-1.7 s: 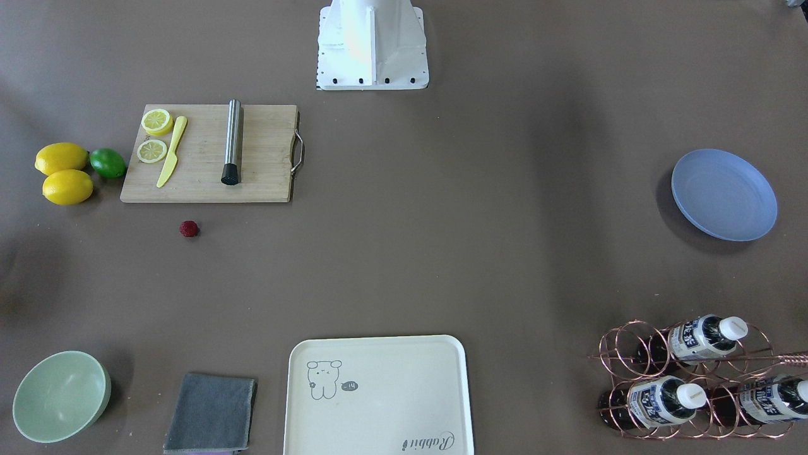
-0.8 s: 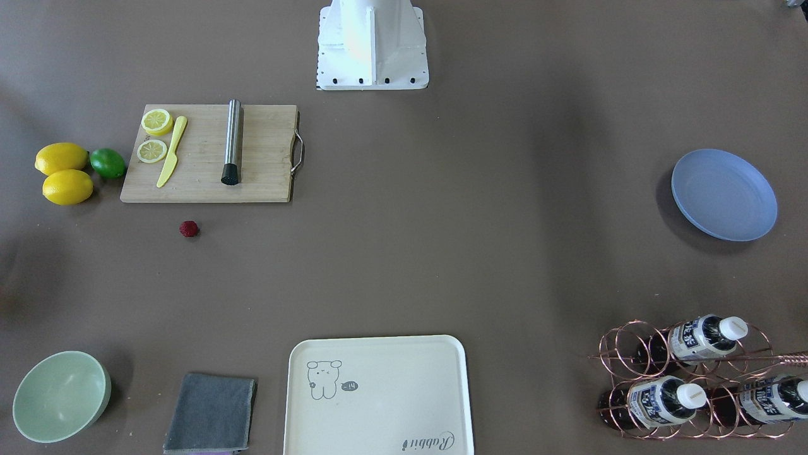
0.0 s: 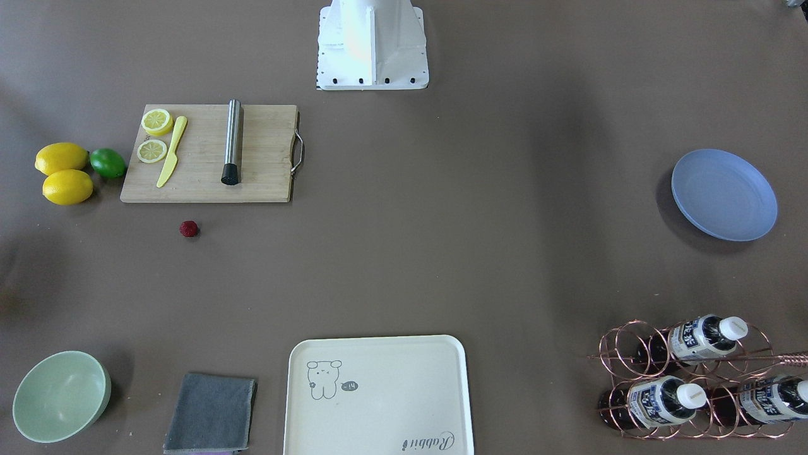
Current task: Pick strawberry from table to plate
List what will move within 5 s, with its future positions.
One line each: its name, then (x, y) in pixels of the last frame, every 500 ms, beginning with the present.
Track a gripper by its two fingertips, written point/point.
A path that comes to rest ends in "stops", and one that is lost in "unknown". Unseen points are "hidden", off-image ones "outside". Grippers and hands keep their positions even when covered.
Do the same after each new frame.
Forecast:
robot's left gripper: outside outside outside outside outside outside outside/(805, 172) outside/(783, 196) outside/(772, 202) (792, 209)/(759, 205) (773, 210)/(765, 209)

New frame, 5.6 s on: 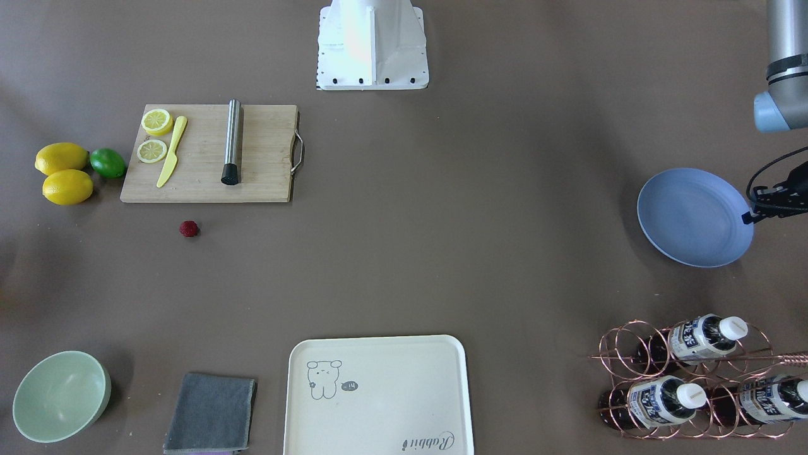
blue plate: (696, 217) (600, 214) (505, 211) (428, 203) (378, 195) (366, 191) stops
red strawberry: (189, 229) (189, 229) (189, 229) (189, 229) (189, 229) (189, 229) (191, 228) (195, 227) (251, 217) (301, 206) (341, 193)
robot's left gripper: (752, 218)/(749, 218) (692, 213)/(691, 213) (570, 202)/(568, 202) (468, 196)/(467, 196) (426, 185)/(425, 185) (417, 181)/(416, 181) (414, 178)/(412, 178) (415, 178)/(410, 178) (446, 183)/(412, 184) (509, 202)/(474, 203) (574, 215)/(537, 216)
robot's right gripper: outside (30, 219)/outside (130, 227)/(79, 240) (194, 221)/(147, 233) (204, 219)/(158, 230) (213, 217)/(171, 228) (209, 223)/(172, 232) (202, 226)/(187, 230) (238, 226)/(223, 230) (327, 200)/(311, 203) (372, 186)/(358, 188)

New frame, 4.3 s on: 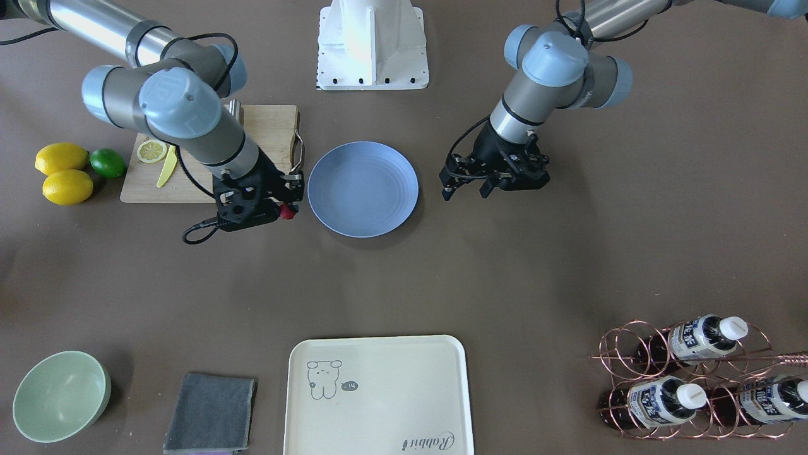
red strawberry: (287, 211) (327, 198) (365, 186) stops
robot's left gripper: (480, 194)/(445, 196) (558, 212)/(522, 213) (580, 216)/(544, 218) (583, 217)/(545, 218) (584, 216)/(546, 218) (614, 211)/(576, 213) (735, 193)/(694, 188) outside/(781, 157) outside outside outside
robot's right gripper: (296, 210)/(281, 214) (362, 188)/(348, 191) (374, 185)/(360, 188) (373, 186)/(359, 188) (382, 182)/(350, 187) (356, 188)/(312, 195) (191, 208)/(142, 218) outside outside stops

